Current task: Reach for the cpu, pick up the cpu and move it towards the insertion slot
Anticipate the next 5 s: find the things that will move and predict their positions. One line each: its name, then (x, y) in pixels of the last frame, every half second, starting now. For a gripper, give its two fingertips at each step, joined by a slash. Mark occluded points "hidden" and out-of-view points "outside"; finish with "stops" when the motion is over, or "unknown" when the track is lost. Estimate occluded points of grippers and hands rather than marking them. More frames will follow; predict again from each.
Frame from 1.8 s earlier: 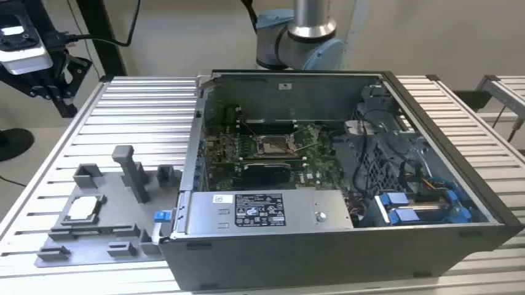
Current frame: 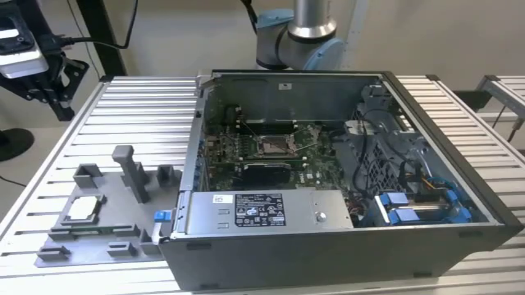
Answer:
gripper: (67, 117)/(67, 117) (62, 122)/(62, 122) (56, 125)/(56, 125) (53, 127)/(53, 127) (53, 127)/(53, 127) (53, 127)/(53, 127) (62, 124)/(41, 125) (79, 120)/(17, 121) stops

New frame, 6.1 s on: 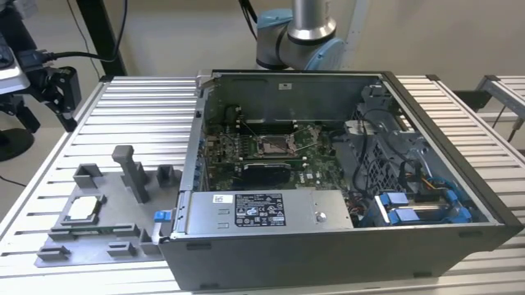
gripper: (81, 123)/(20, 125) (82, 124)/(20, 126) (82, 125)/(21, 127) (83, 127)/(22, 128) (84, 128)/(23, 129) (84, 129)/(24, 130) (85, 130)/(24, 131) (85, 131)/(25, 132) (86, 132)/(26, 134) (87, 134)/(27, 135) (88, 136)/(29, 137)

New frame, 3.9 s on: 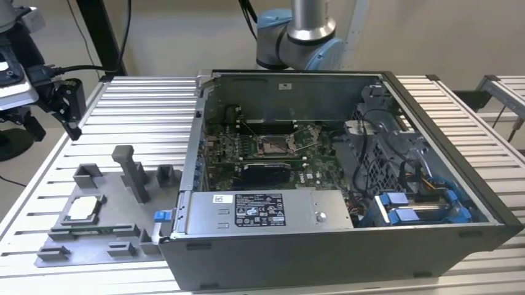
gripper: (86, 132)/(26, 133) (86, 134)/(27, 135) (87, 135)/(29, 137) (88, 137)/(30, 139) (89, 139)/(30, 140) (89, 139)/(31, 141) (90, 140)/(32, 142) (90, 142)/(33, 143) (91, 143)/(33, 145) (91, 145)/(33, 146) (91, 147)/(34, 149)

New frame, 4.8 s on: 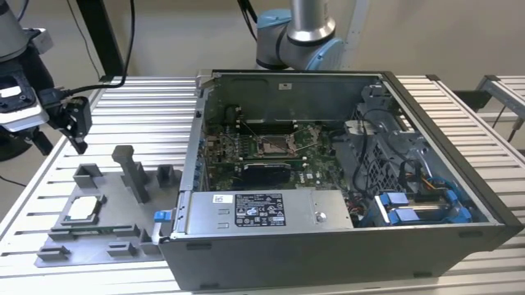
gripper: (91, 146)/(34, 148) (92, 149)/(34, 150) (92, 151)/(36, 153) (93, 153)/(37, 155) (94, 154)/(38, 156) (94, 154)/(38, 156) (94, 155)/(38, 157) (95, 156)/(39, 158) (95, 158)/(40, 160) stops

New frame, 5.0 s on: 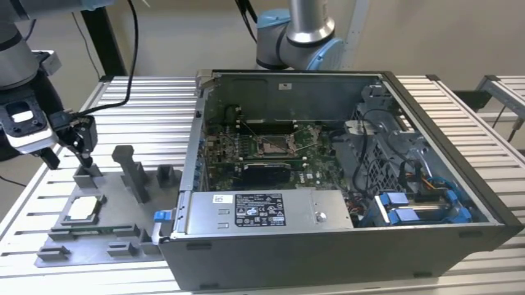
gripper: (96, 161)/(41, 163) (96, 162)/(41, 164) (95, 164)/(41, 166) (95, 166)/(42, 168) (96, 169)/(42, 171) (96, 172)/(43, 174) (97, 174)/(44, 177) (97, 176)/(44, 179) (98, 179)/(45, 181) (98, 180)/(46, 183) (99, 182)/(47, 185)

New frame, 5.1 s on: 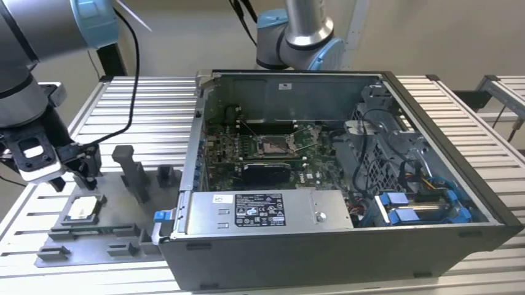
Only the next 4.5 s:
gripper: (99, 183)/(47, 185) (100, 184)/(48, 187) (100, 185)/(49, 188) (101, 186)/(49, 189) (101, 187)/(50, 190) (101, 189)/(50, 191) (101, 190)/(50, 193) (100, 192)/(49, 194) (100, 194)/(48, 197) (100, 196)/(48, 199)

